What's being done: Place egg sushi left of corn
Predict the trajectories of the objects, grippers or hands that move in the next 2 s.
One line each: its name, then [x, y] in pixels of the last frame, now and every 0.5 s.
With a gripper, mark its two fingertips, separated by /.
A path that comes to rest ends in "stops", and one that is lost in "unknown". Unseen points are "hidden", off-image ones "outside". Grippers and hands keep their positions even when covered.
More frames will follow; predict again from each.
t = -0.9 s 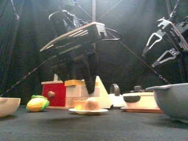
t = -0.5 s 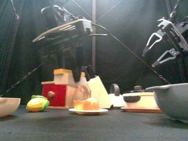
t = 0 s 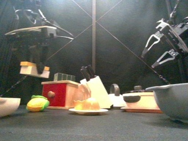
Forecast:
egg sushi toy: [35, 70] [13, 82] [4, 93] [8, 94] [9, 102]
left gripper: [40, 74]/[33, 72] [17, 86]/[11, 84] [8, 96]/[2, 94] [13, 98]/[5, 95] [15, 97]/[3, 98]
right gripper: [142, 57]/[152, 67] [136, 55]/[147, 65] [131, 57]/[142, 66] [128, 59]/[139, 68] [127, 62]/[138, 71]

